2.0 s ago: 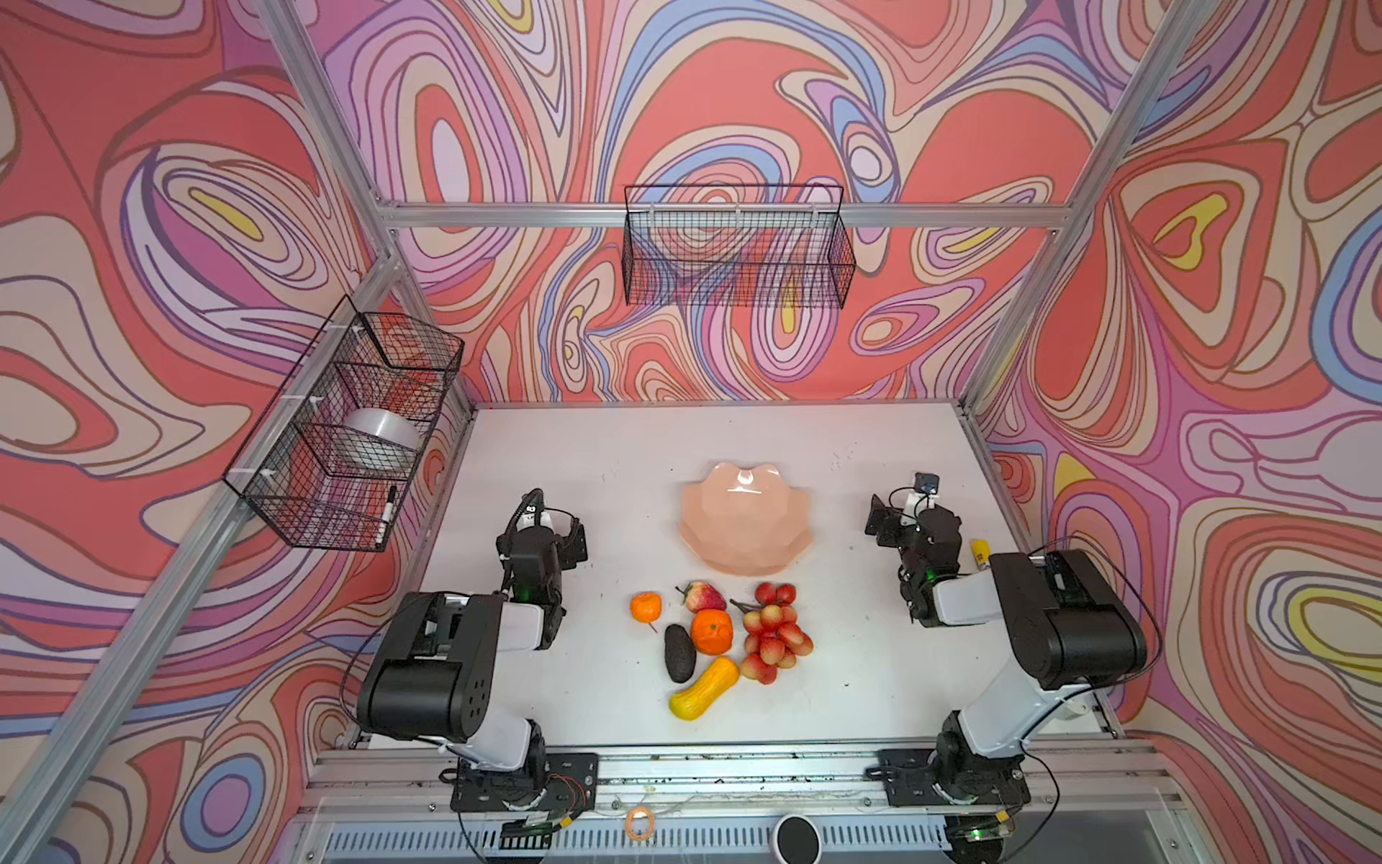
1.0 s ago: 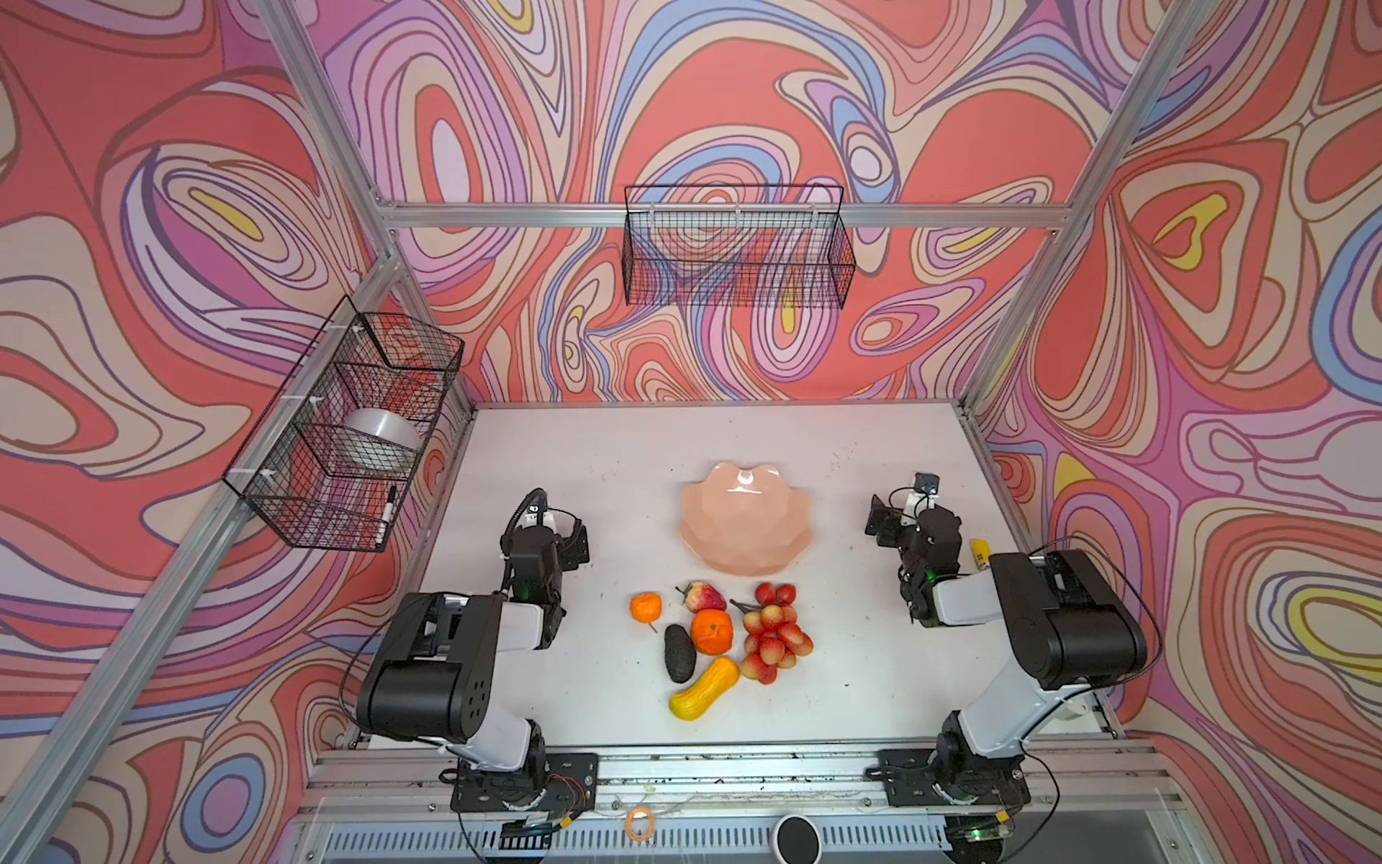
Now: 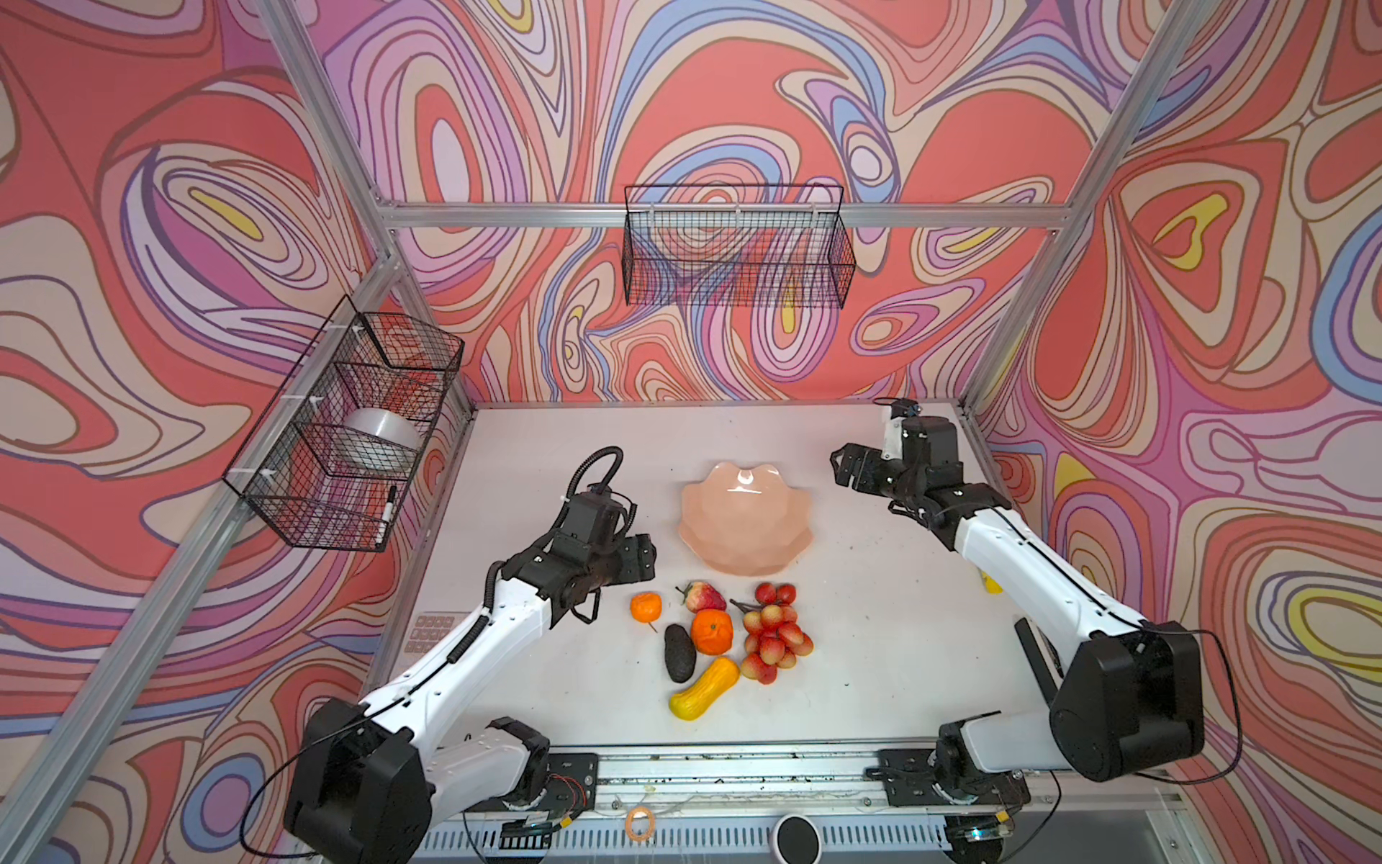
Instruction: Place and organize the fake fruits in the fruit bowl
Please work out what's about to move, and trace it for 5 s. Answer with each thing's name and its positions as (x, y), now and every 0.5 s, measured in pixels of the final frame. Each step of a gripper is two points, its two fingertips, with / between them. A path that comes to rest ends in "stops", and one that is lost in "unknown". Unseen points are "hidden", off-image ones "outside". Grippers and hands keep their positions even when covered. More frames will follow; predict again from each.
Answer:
small orange tangerine: (646, 607) (646, 607) hidden hidden hidden hidden (756, 529) stops
robot's left gripper: (609, 559)/(654, 553) (632, 601)/(679, 596) (642, 611)/(662, 608) (659, 556)/(678, 555) (724, 529)/(740, 530) (729, 524)/(762, 525) (675, 439)/(726, 444) (581, 490)/(636, 485) (559, 509)/(615, 501) (557, 521)/(612, 511) (550, 528)/(605, 515)
robot's right gripper: (831, 457)/(875, 466) (757, 451)/(801, 453) (736, 447)/(778, 450) (754, 454)/(799, 457) (792, 456)/(839, 461) (801, 474)/(848, 477) (732, 577)/(777, 560) (694, 635)/(732, 622) (693, 625)/(719, 617) (696, 579)/(717, 574) (687, 609)/(729, 597)

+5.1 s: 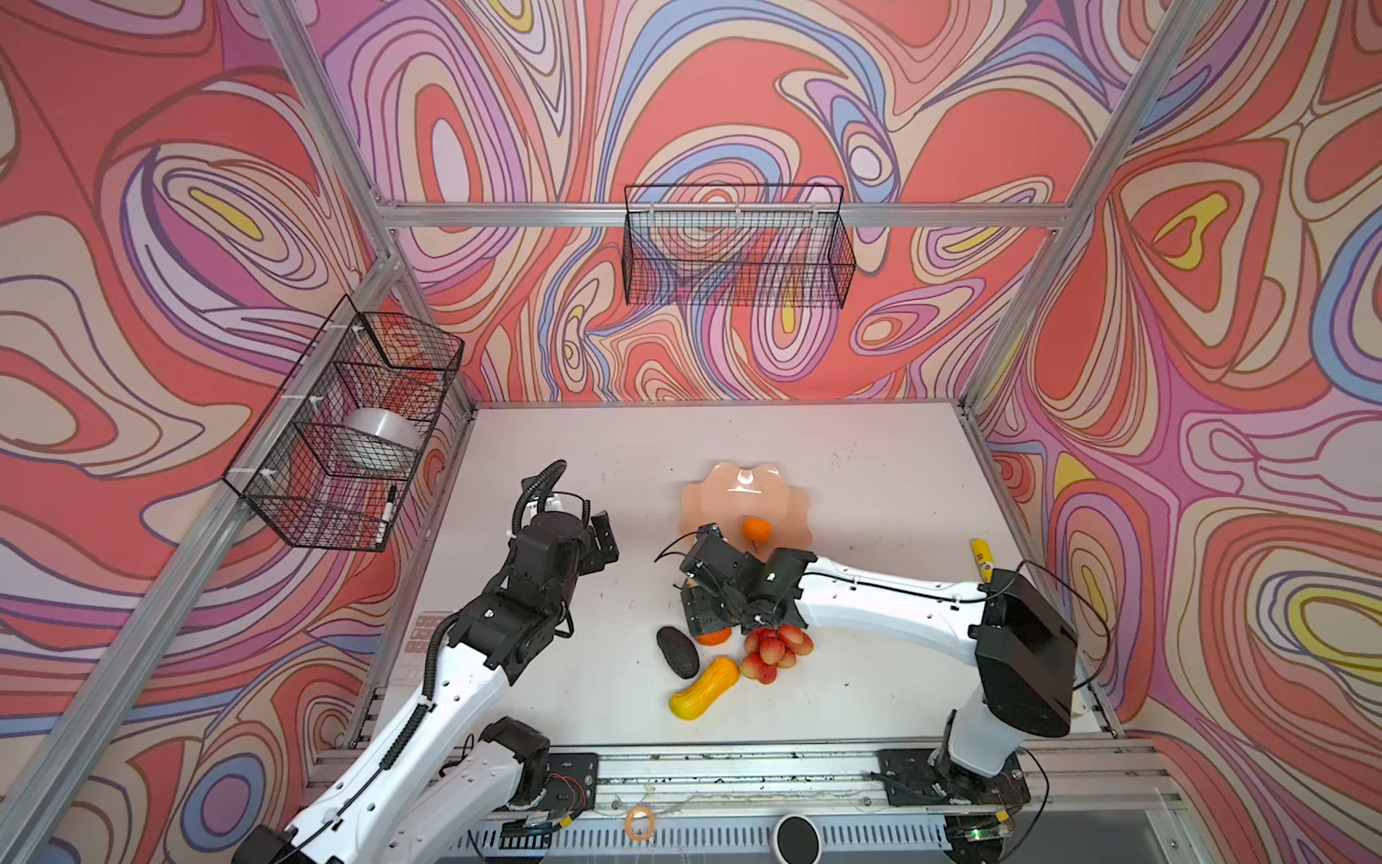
large orange: (713, 626) (712, 621) (716, 587) (733, 514) (727, 514) (726, 514) (726, 514) (726, 514) (726, 514) hidden hidden
robot's left gripper: (549, 528)/(604, 516) (543, 537)/(598, 523) (544, 538)/(599, 524) (574, 561)/(622, 548) (613, 606)/(657, 596) (651, 644)/(696, 638) (664, 656)/(693, 652) (676, 606)/(696, 606) (751, 516)/(770, 520) (764, 514)/(782, 517) (765, 506)/(799, 511)
robot's right gripper: (687, 613)/(730, 601) (688, 624)/(721, 614) (699, 583)/(724, 576) (721, 506)/(745, 503) (707, 511)/(738, 505) (724, 444)/(772, 442) (747, 456)/(796, 455) (767, 463)/(816, 466) (831, 454)/(881, 468) (847, 467)/(897, 483) (842, 469)/(892, 485)

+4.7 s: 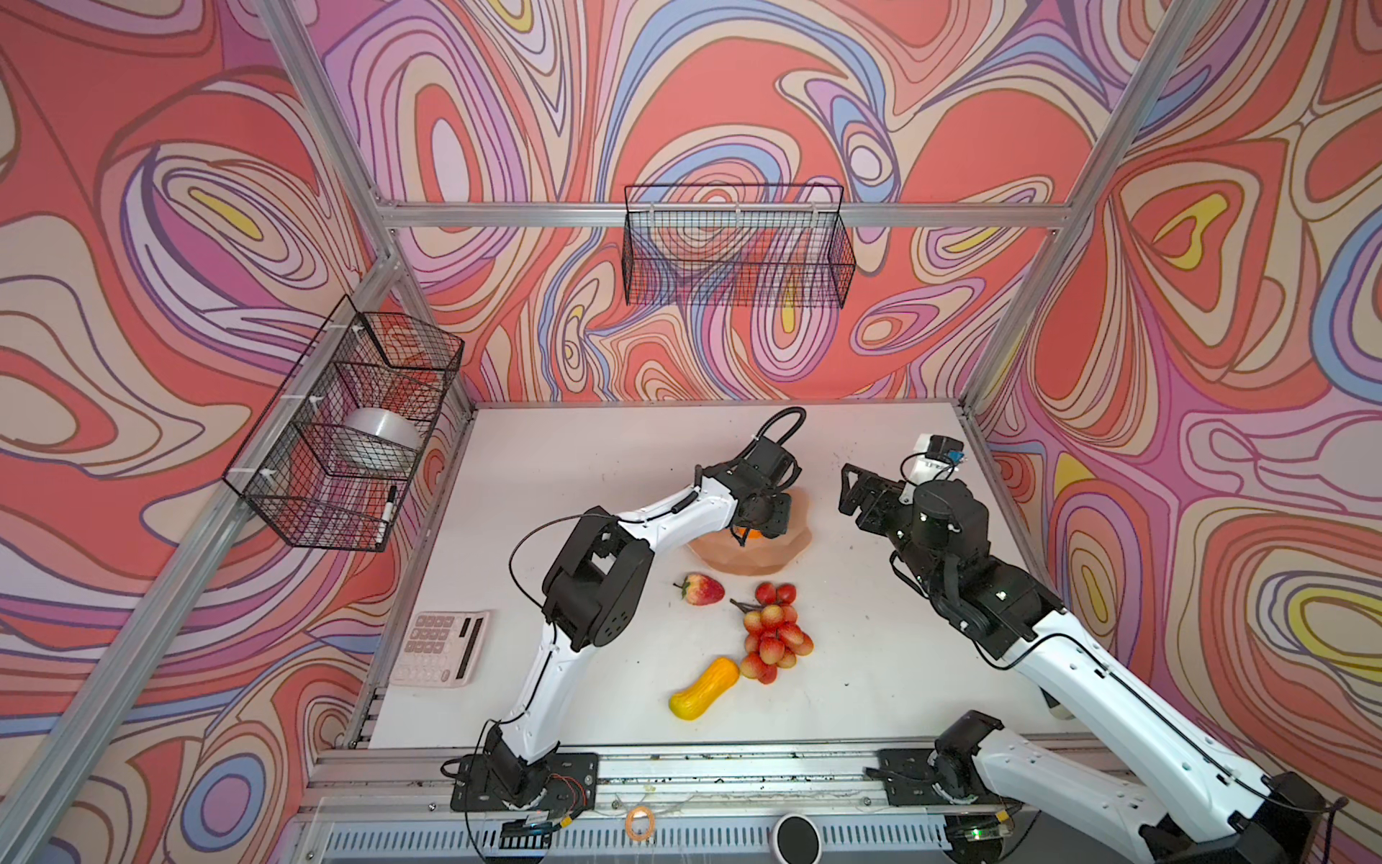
long yellow fruit: (704, 689) (704, 689) (704, 689) (704, 689) (704, 689) (716, 611) (770, 534) stops
robot's left gripper: (763, 515)/(787, 519) (756, 484)/(793, 489) (674, 575)/(712, 586) (684, 652)/(719, 672) (698, 684)/(715, 696) (707, 609)/(719, 616) (774, 528)/(785, 535) (777, 529)/(798, 541) (699, 462)/(742, 475) (559, 553)/(608, 540) (553, 557)/(602, 540)
robot's right gripper: (845, 467)/(895, 484) (838, 470)/(888, 485) (815, 460)/(865, 473) (809, 460)/(859, 473) (811, 460)/(861, 473) (813, 464)/(862, 478) (847, 461)/(896, 478) (847, 467)/(897, 484) (828, 465)/(878, 475) (706, 553)/(747, 537) (678, 609)/(712, 583)

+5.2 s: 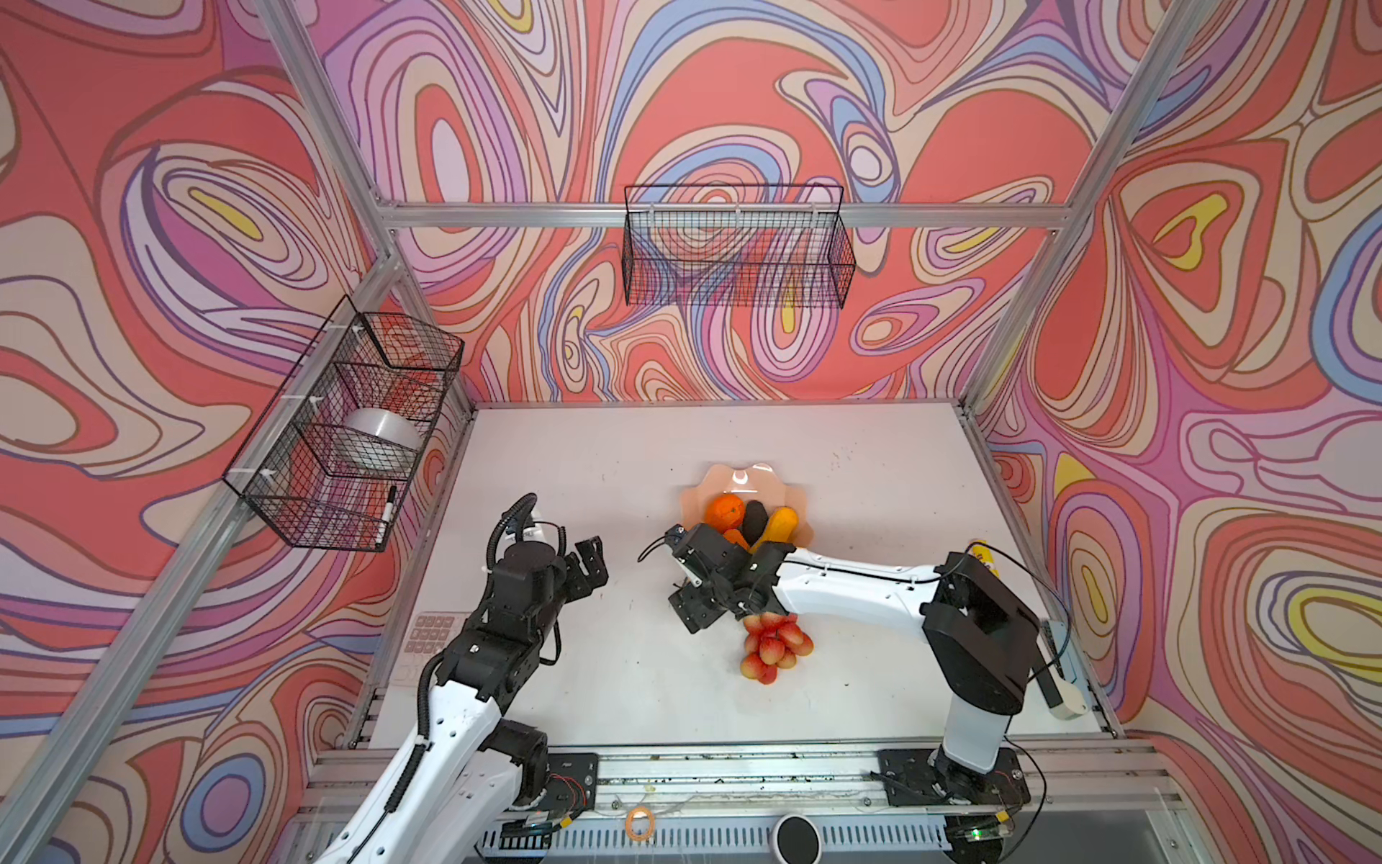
bunch of red grapes: (773, 633) (773, 633) (773, 633) (773, 633) (773, 633) (773, 633) (773, 633) (771, 639) (760, 617) (745, 573) (731, 529)
robot's left gripper: (547, 559)/(597, 541) (541, 564)/(591, 546) (539, 565)/(589, 546) (547, 567)/(594, 546) (573, 579)/(612, 559) (650, 577)/(686, 569) (737, 606)/(780, 614) (758, 610)/(796, 623) (758, 617)/(774, 624) (719, 588)/(737, 595) (715, 492)/(734, 500)
robot's right gripper: (677, 611)/(710, 584) (676, 603)/(704, 579) (674, 591)/(690, 578) (733, 488)/(752, 484) (737, 485)/(763, 479) (754, 456)/(798, 453) (783, 470)/(828, 475) (793, 466)/(838, 472) (797, 469)/(842, 476) (799, 467)/(843, 475) (805, 461)/(850, 470)

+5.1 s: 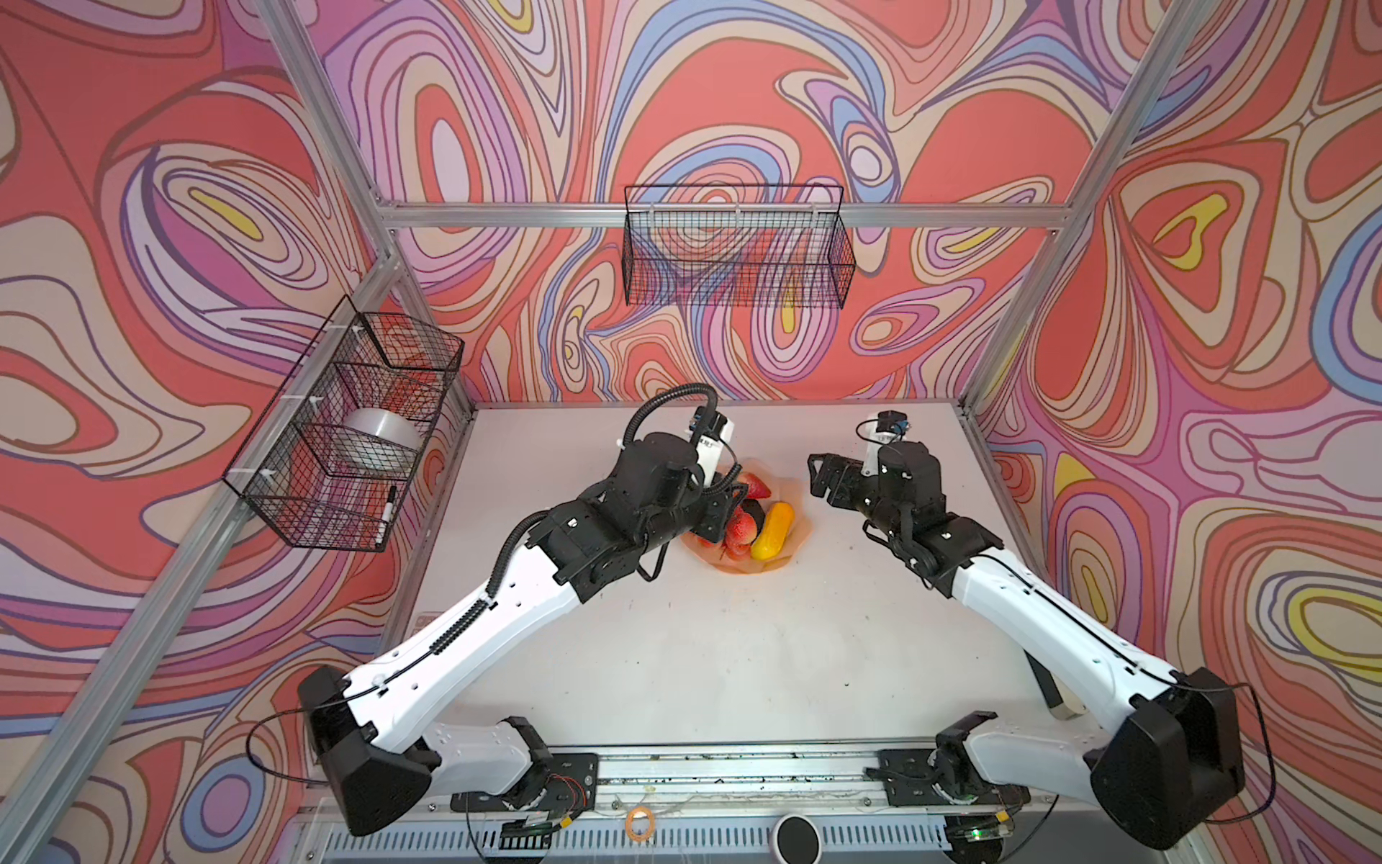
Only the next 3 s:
robot's left gripper: (724, 480)/(743, 488) (750, 472)/(765, 478) (731, 472)/(773, 484) (697, 422)/(752, 437) (529, 537)/(586, 535) (512, 535)/(565, 528) (524, 528)/(575, 524)
robot's right gripper: (811, 458)/(856, 468) (824, 457)/(871, 468) (824, 460)/(872, 471) (831, 458)/(879, 470) (873, 491)/(923, 502) stops

